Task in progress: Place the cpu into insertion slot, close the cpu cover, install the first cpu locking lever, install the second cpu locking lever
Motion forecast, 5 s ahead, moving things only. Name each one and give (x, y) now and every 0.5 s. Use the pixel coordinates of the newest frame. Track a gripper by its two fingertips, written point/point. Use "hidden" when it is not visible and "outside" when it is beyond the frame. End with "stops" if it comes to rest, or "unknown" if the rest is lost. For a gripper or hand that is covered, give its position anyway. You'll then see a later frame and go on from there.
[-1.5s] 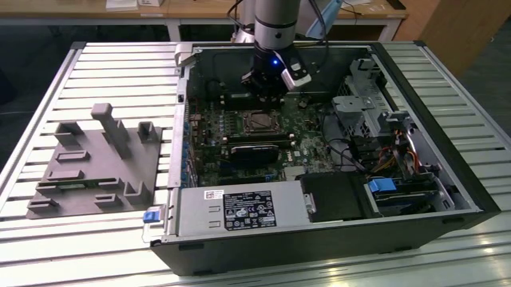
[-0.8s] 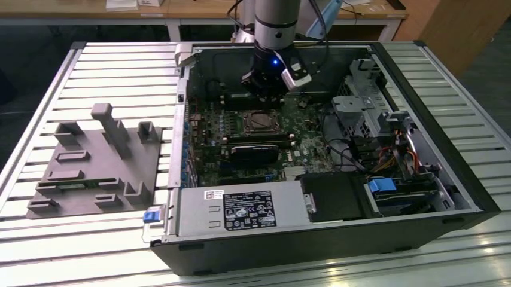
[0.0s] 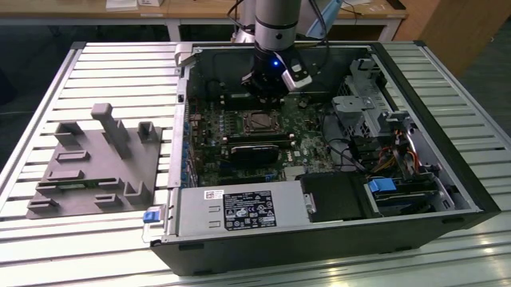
gripper: (267, 117)/(267, 117) (268, 118)/(267, 118) (268, 120)/(267, 120) (268, 120)/(267, 121) (268, 119)/(268, 119) (269, 116)/(268, 116) (269, 115)/(268, 115) (269, 117)/(268, 117) (270, 122)/(269, 122) (271, 127)/(270, 127) (271, 131)/(271, 131)

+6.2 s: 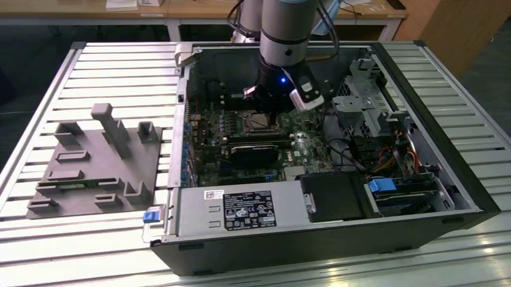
metal CPU locking lever: (270, 125) (269, 126) (268, 127) (265, 128) (264, 129) stops
gripper: (272, 132)/(271, 132) (272, 135)/(271, 135) (268, 135)/(267, 135) (262, 136)/(261, 136) (259, 137)/(258, 137) (256, 138)/(255, 138) (253, 139)/(252, 139) (253, 141)/(252, 141) stops

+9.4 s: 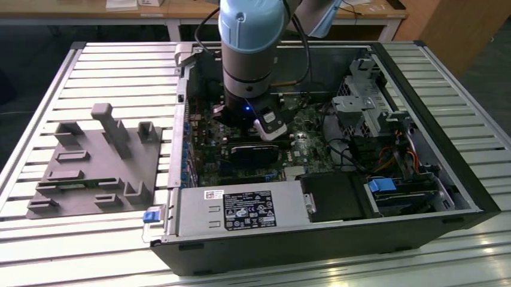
gripper: (243, 142)/(242, 142) (242, 142)/(241, 142) (242, 142)/(241, 142) (242, 141)/(242, 141) (242, 140)/(242, 140) (242, 137)/(242, 137) (242, 133)/(242, 133) (243, 128)/(242, 128) (246, 127)/(245, 127) (252, 125)/(252, 125) (255, 123)/(254, 123)

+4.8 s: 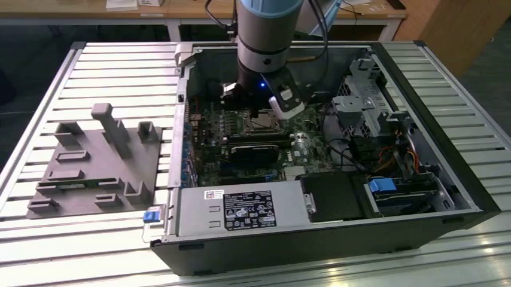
gripper: (254, 124)/(253, 124) (255, 125)/(255, 125) (257, 127)/(256, 127) (257, 130)/(256, 130) (256, 131)/(255, 131) (253, 132)/(252, 133) (253, 135)/(252, 135) (253, 137)/(252, 137) (251, 139)/(250, 139) stops

